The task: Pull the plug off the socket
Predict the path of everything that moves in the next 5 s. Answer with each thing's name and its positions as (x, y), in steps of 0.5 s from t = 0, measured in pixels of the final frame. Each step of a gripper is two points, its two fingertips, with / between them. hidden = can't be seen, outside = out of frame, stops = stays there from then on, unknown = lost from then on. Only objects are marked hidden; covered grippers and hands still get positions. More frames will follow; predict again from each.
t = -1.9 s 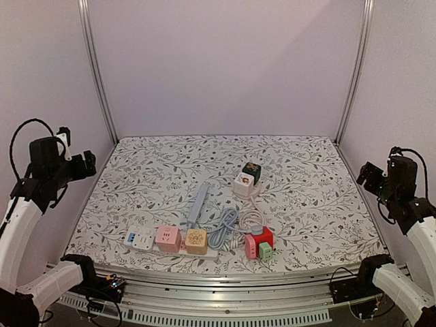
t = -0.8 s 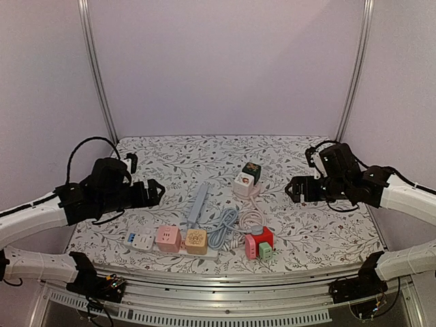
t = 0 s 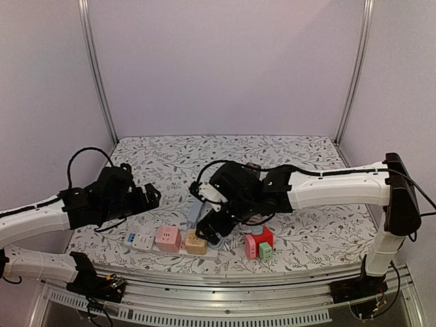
white power strip: (170, 248) (170, 248) (171, 245) (186, 231) (196, 223) (199, 221) (200, 221) (202, 220) stops
beige cube plug: (196, 241) (196, 241) (194, 241) (207, 234) (215, 229) (217, 227) (217, 225) stops
pink cube plug: (168, 238) (168, 238) (168, 235) (184, 223) (194, 215) (197, 214) (198, 213) (200, 212) stops
white plug adapter: (143, 240) (143, 240) (144, 235) (163, 218) (178, 208) hidden hidden hidden hidden hidden hidden
red cube socket with plugs: (260, 242) (260, 242) (258, 242) (269, 241) (274, 241) stops
blue-grey power strip: (198, 204) hidden hidden (212, 193) (221, 192) hidden hidden (230, 189) stops
white printed cube plug: hidden (243, 184) (243, 184) (249, 186) (255, 188) stops
robot's left gripper: (135, 203)/(160, 194) (136, 205)/(161, 196) (137, 206)/(161, 197) (138, 206)/(163, 197) (157, 211)/(180, 202) (179, 214)/(196, 206) (185, 216)/(197, 210) (188, 212)/(197, 207) (192, 214)/(200, 209) stops
robot's right gripper: (198, 234)/(217, 214) (192, 256)/(205, 233) (192, 249)/(201, 233) (204, 241)/(215, 227) (212, 232)/(227, 222) (210, 233)/(229, 218) (212, 232)/(227, 219) (213, 231)/(226, 220) (214, 227)/(227, 218) (213, 228)/(226, 219) (212, 231)/(225, 219)

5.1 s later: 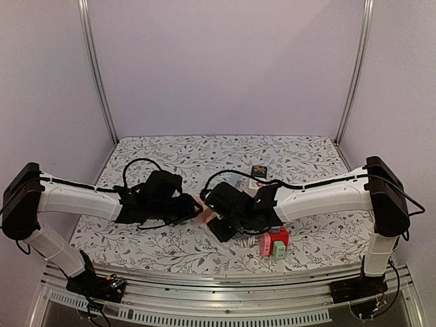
beige cube plug: (219, 223) (219, 223) (223, 218) (232, 205) (249, 192) (320, 187) (317, 187) (315, 186) (314, 177) stops
robot's left gripper: (193, 214)/(202, 210) (193, 214)/(201, 210) (193, 214)/(201, 210) (192, 214)/(200, 210) (176, 203)/(200, 198) (142, 190)/(163, 181) (145, 202)/(164, 191) (145, 205)/(164, 193) (150, 206)/(168, 193) (164, 204)/(178, 191) (171, 209)/(183, 196)
robot's right gripper: (212, 230)/(225, 219) (213, 226)/(227, 218) (212, 230)/(226, 219) (208, 231)/(222, 219) (243, 194)/(259, 187) (315, 182)/(329, 185) (312, 182)/(325, 185) (308, 181)/(323, 185) (306, 179)/(327, 184) (311, 165)/(333, 173) (309, 164)/(331, 171)

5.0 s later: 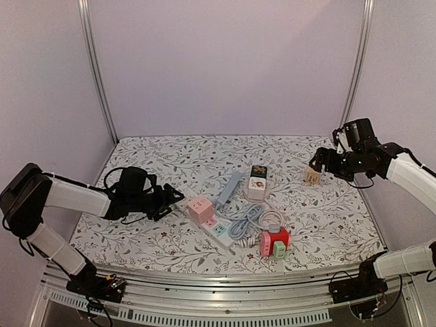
white plug adapter: (186, 198) (187, 198) (188, 196) (189, 193) (189, 191) (189, 191) (189, 191) (189, 191) (189, 191) (190, 183) (186, 182)
red cube socket with plugs: (275, 241) (275, 241) (275, 241) (275, 241) (275, 241) (275, 241) (275, 241) (275, 241) (275, 241) (274, 244) (271, 250)
robot's left gripper: (171, 209)/(183, 196) (177, 209)/(188, 198) (181, 200)/(190, 189) (189, 186)/(199, 176) (165, 193)/(178, 183) (161, 207)/(174, 196) (162, 209)/(174, 198) (163, 211)/(175, 199) (162, 211)/(173, 199) (164, 207)/(174, 194) (169, 204)/(178, 192)
robot's right gripper: (310, 164)/(332, 171) (309, 165)/(331, 172) (308, 165)/(330, 172) (302, 169)/(325, 173) (260, 182)/(285, 176) (215, 203)/(239, 190) (197, 213)/(216, 199) (192, 215)/(208, 203) (194, 215)/(207, 205) (194, 208)/(208, 201) (190, 207)/(204, 201)

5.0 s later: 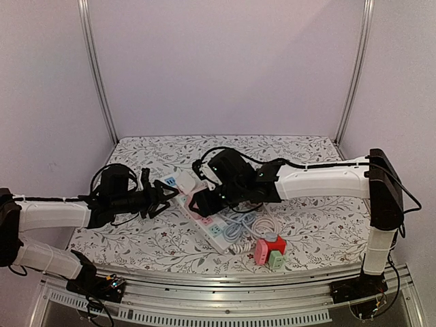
white plug adapter: (185, 182) (185, 178) (186, 178) (187, 179) (188, 179) (189, 180) (192, 180) stops
red cube socket with plugs: (270, 250) (268, 253) (267, 254) (265, 255) (264, 256) (264, 257) (267, 259) stops
robot's left gripper: (170, 204)/(178, 192) (176, 202)/(183, 193) (181, 200)/(185, 195) (181, 200)/(184, 194) (181, 201)/(185, 195) (181, 201)/(185, 196) (184, 201)/(187, 196) stops
robot's right gripper: (190, 208)/(204, 201) (190, 204)/(204, 198) (190, 205)/(204, 199) (191, 204)/(205, 199) (193, 204)/(207, 200) (192, 206)/(206, 202) (194, 209)/(209, 203) stops

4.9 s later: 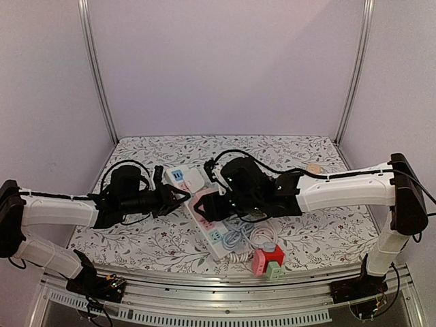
white power strip: (199, 213) (199, 214) (199, 214) (198, 216) (196, 217) (188, 214) (184, 213) (182, 213) (182, 213) (184, 213) (190, 212)
pink cube plug: (205, 203) (206, 205) (206, 205) (206, 206) (213, 203) (281, 181) (306, 183) (317, 194) (314, 189) stops
white plug adapter: (193, 179) (195, 181) (195, 181) (194, 182) (192, 187) (183, 183) (179, 182) (177, 183) (177, 183) (180, 182) (188, 181)
red cube socket with plugs: (268, 260) (269, 263) (268, 264) (267, 265) (264, 269) (253, 270) (249, 270) (247, 270) (245, 271) (247, 272) (250, 274)
dark green cube plug: (265, 184) (266, 185) (266, 186) (267, 187) (268, 188) (268, 190) stops
robot's left gripper: (185, 200)/(189, 196) (185, 202)/(189, 198) (185, 201)/(189, 197) (185, 202)/(188, 198) (183, 207)/(187, 202) (174, 201)/(179, 198) (168, 201)/(172, 198) (168, 202)/(172, 198) (168, 201)/(172, 198) (167, 201)/(171, 197) (171, 196)/(175, 193)
robot's right gripper: (197, 207)/(212, 202) (197, 210)/(213, 203) (198, 208)/(213, 203) (197, 210)/(213, 204) (204, 209)/(220, 201) (267, 171)/(284, 170) (310, 186)/(325, 188) (311, 191)/(325, 194) (307, 187)/(327, 192) (307, 181)/(330, 186) (286, 167)/(309, 167)

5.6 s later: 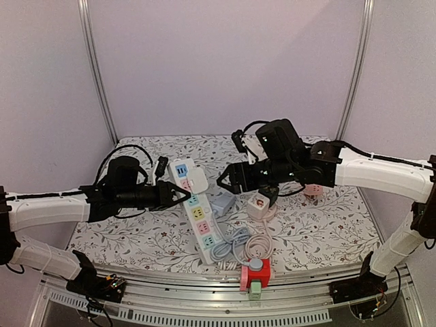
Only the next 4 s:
robot's right gripper: (218, 183)/(236, 179) (204, 186)/(216, 185) (196, 188)/(205, 187) (196, 184)/(204, 183) (192, 185)/(198, 184) stops

